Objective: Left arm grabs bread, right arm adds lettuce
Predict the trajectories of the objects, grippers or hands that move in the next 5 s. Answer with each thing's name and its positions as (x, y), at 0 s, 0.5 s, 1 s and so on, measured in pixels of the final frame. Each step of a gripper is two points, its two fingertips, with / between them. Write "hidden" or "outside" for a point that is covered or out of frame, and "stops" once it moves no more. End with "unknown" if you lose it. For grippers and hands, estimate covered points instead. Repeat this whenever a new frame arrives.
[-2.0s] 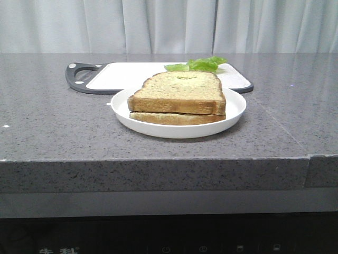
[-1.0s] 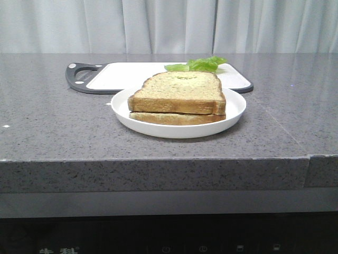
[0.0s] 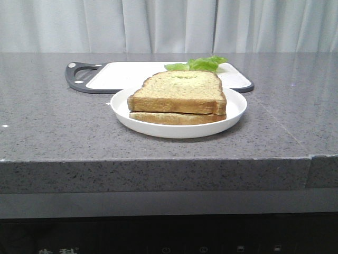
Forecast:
thick toasted bread slice: (180, 93) (180, 93) (180, 93) (180, 93) (180, 93) (183, 93) (183, 91) (182, 88) (170, 50) (81, 15) (14, 10)
left gripper: outside outside outside outside (122, 81)/(165, 78) (139, 93)/(180, 91) (149, 92)/(171, 91) (149, 82)/(166, 82) (146, 39)/(162, 37) outside outside

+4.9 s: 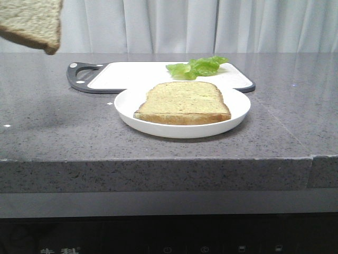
thick toasted bread slice: (16, 11) (4, 9) (0, 8) stops
green lettuce leaf: (196, 68) (196, 68) (196, 68) (196, 68) (195, 68) (194, 58) (198, 25) hidden hidden (193, 74) (186, 90)
right gripper: outside (284, 31)/(327, 16) (247, 40)/(281, 26) (208, 60)/(232, 46) (207, 73)/(222, 64) (215, 62)/(219, 60) (218, 49)/(221, 47) outside outside (223, 84)/(228, 83) (212, 95)/(229, 93)

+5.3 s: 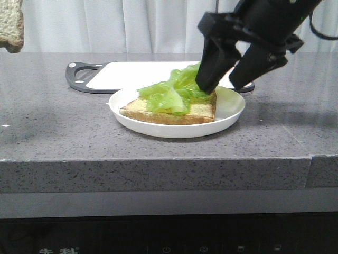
thick toasted bread slice: (0, 8) (0, 8) (1, 6) (90, 24) (178, 42) (178, 65) (177, 79) stops
green lettuce leaf: (182, 90) (186, 92) (186, 92) (186, 92) (186, 92) (186, 94) stops
left gripper: outside outside outside outside (157, 43)/(173, 33) (145, 61)/(160, 52) (131, 81)/(166, 53) (96, 29)/(116, 16) outside outside outside
right gripper: (203, 90)/(236, 86) (228, 34)/(256, 28) (301, 6)/(332, 0) outside outside outside outside outside outside outside outside

